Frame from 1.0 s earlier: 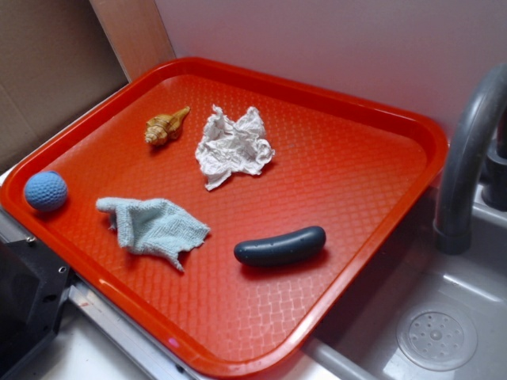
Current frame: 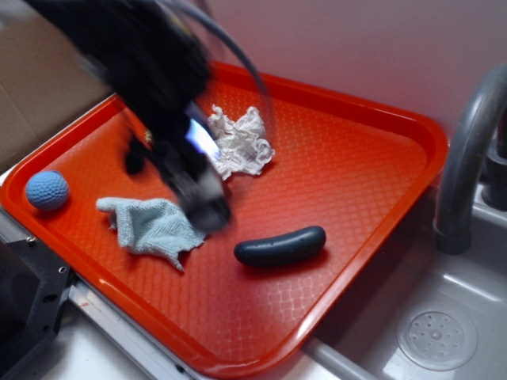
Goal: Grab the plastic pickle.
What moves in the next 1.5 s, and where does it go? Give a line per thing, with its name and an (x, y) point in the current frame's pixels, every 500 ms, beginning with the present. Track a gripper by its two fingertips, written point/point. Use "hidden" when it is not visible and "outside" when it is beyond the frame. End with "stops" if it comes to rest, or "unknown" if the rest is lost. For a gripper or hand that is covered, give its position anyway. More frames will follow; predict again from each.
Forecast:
robot's right gripper: (206, 144)/(217, 197) (283, 245)/(286, 307) (277, 259)/(284, 298) (279, 259)/(286, 291)

